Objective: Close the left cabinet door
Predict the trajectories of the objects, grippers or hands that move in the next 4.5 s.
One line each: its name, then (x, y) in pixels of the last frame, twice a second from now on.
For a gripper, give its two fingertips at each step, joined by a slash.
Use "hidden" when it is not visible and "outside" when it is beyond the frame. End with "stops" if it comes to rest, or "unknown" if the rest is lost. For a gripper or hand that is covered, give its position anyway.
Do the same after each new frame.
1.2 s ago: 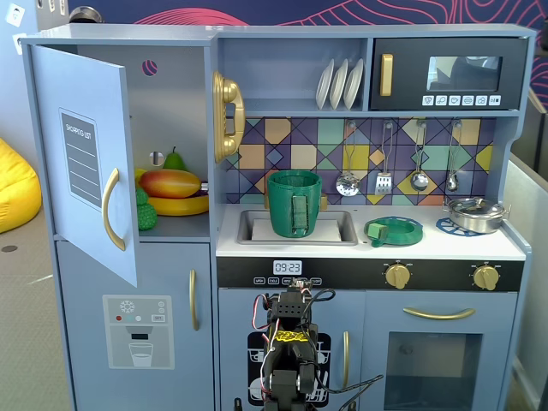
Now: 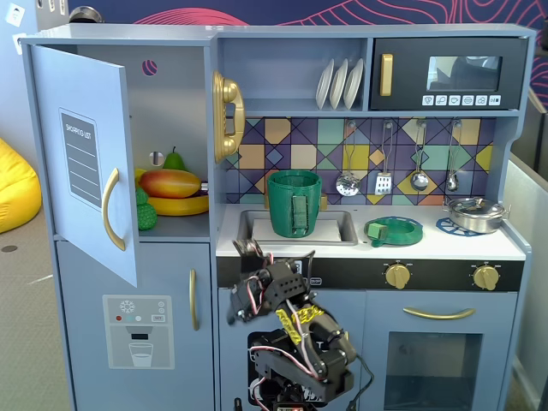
blue cabinet door with shopping list: (86, 157) (86, 157) (86, 157) (86, 157) (90, 155) (109, 149) (124, 144) stops
gripper: (248, 331)/(247, 331) (185, 267)/(185, 267) (119, 243)/(118, 243) (71, 237)/(71, 237) (74, 221)/(73, 221) (119, 198)/(119, 198) (168, 187)/(168, 187) (182, 195)/(182, 196) (278, 273)/(278, 273) (303, 364)/(302, 364)

